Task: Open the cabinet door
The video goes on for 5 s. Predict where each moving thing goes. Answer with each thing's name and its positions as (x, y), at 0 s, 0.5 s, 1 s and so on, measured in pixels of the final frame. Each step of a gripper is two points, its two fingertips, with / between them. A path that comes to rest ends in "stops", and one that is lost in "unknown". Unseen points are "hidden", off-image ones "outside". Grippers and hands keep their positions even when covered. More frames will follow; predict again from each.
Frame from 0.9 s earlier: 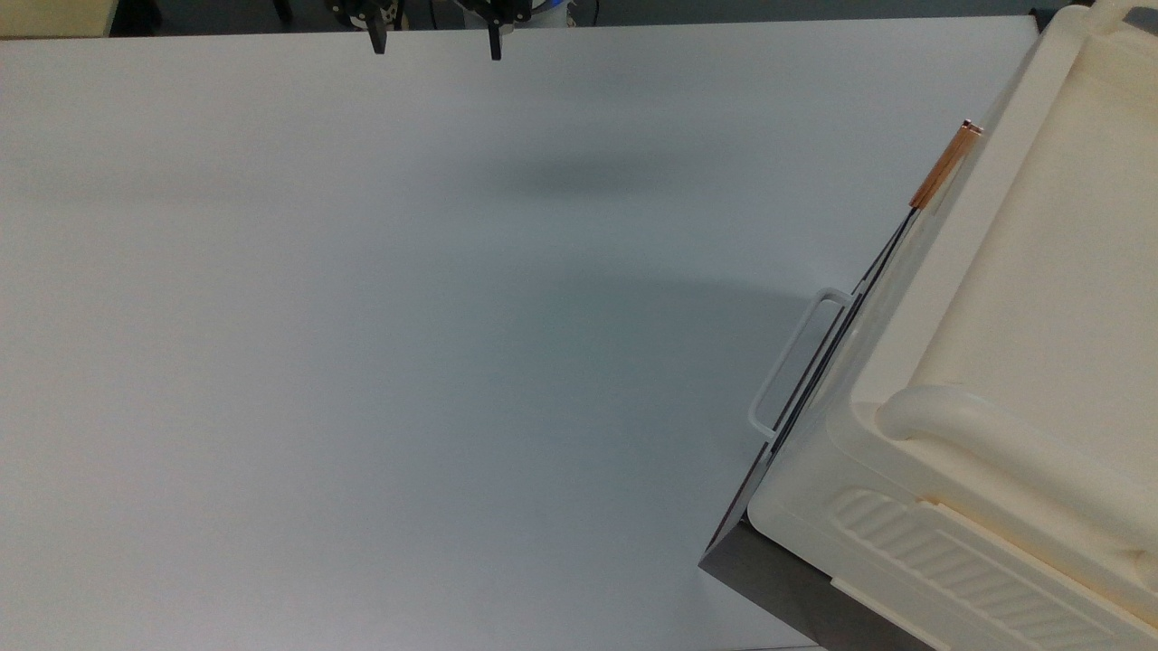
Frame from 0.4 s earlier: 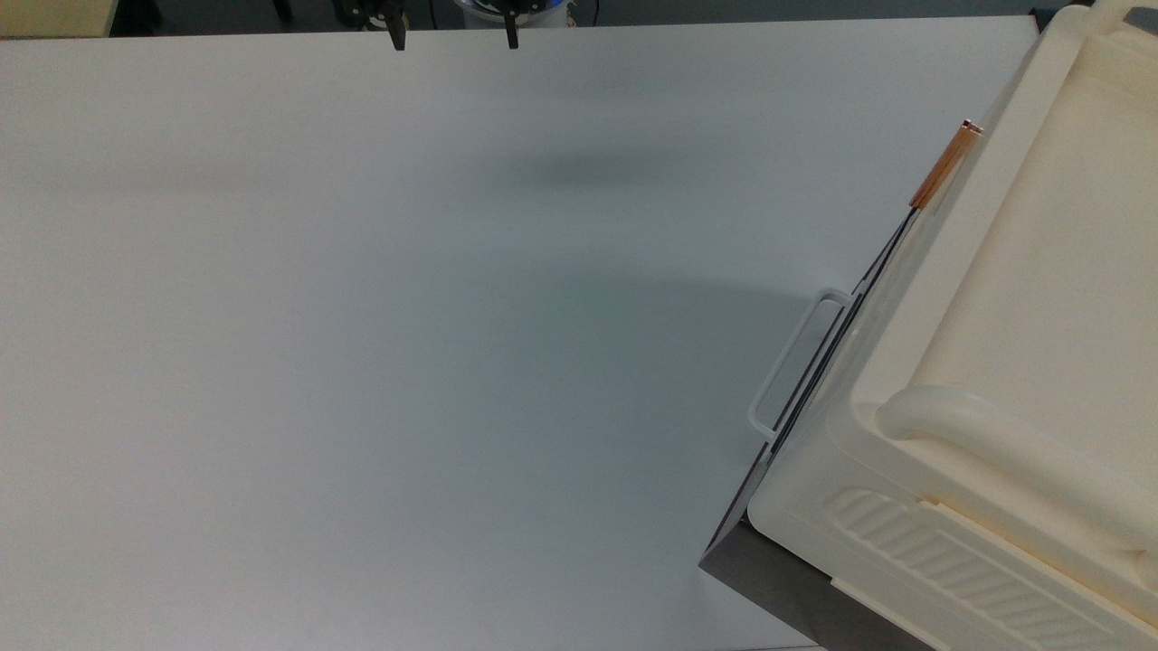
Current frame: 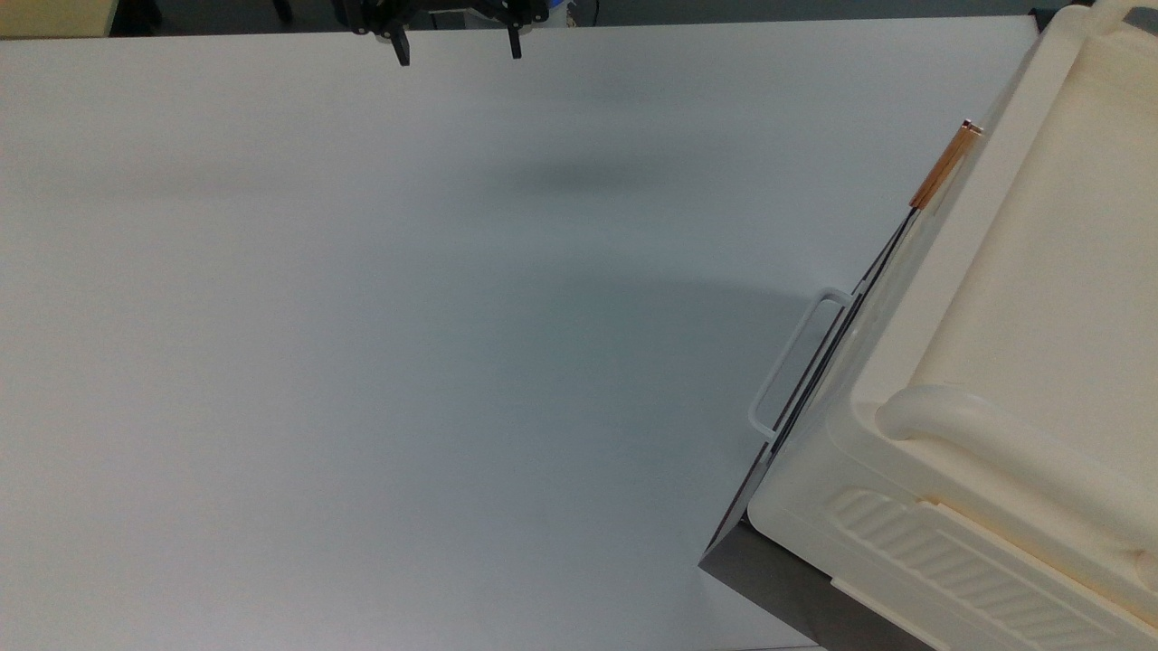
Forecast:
cream cabinet door with copper handle: (888, 286) (888, 286) (888, 286) (888, 286) (888, 286) (888, 286) (889, 286) (893, 288) (895, 289) (871, 283) (840, 273)
gripper: (413, 57)/(515, 50) (448, 95)/(550, 71) (570, 103)/(666, 54) (736, 104)/(816, 52) (839, 130)/(886, 94) (898, 161)/(931, 134) (926, 168)/(952, 146) (934, 164)/(958, 145) (947, 162)/(959, 154) (926, 155)/(937, 146) (789, 120)/(800, 110)

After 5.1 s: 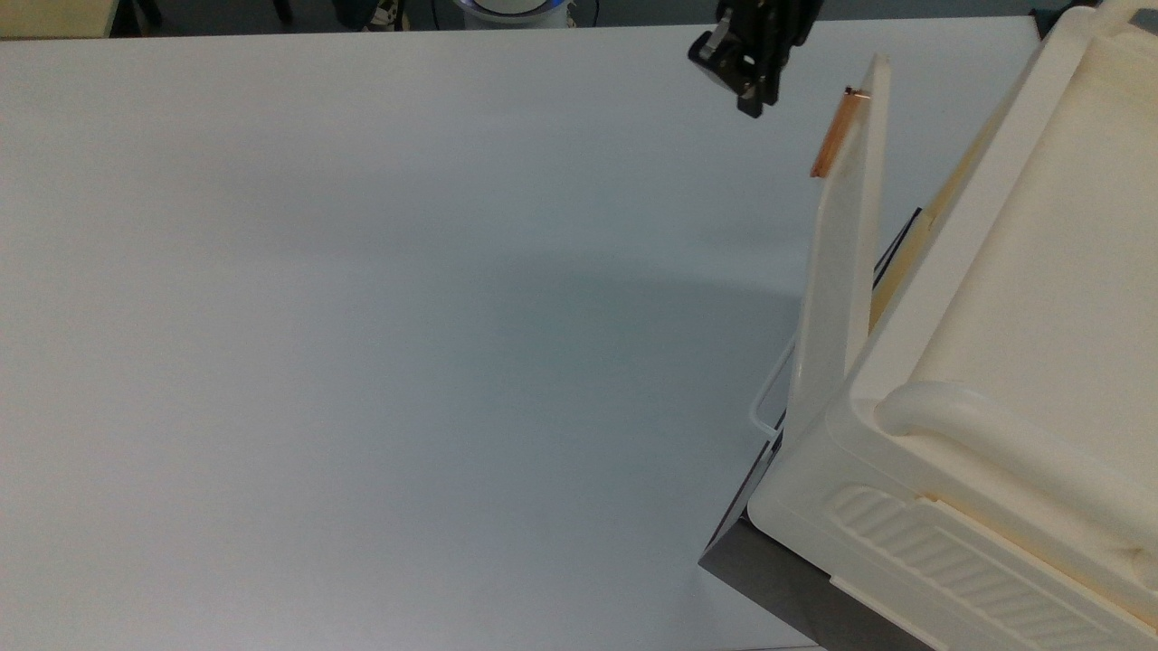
cream cabinet door with copper handle: (834, 271) (863, 280) (860, 279) (856, 277) (854, 277) (849, 275) (808, 271) (739, 283) (655, 341) (630, 365) (639, 352)
gripper: (758, 111)/(771, 101) (588, 118)/(630, 92) (537, 98)/(630, 56) (662, 95)/(753, 45) (838, 80)/(935, 34) (874, 132)/(974, 99) (777, 140)/(888, 116) (620, 149)/(738, 144) (464, 127)/(595, 140) (526, 101)/(637, 97) (407, 24)/(513, 33)

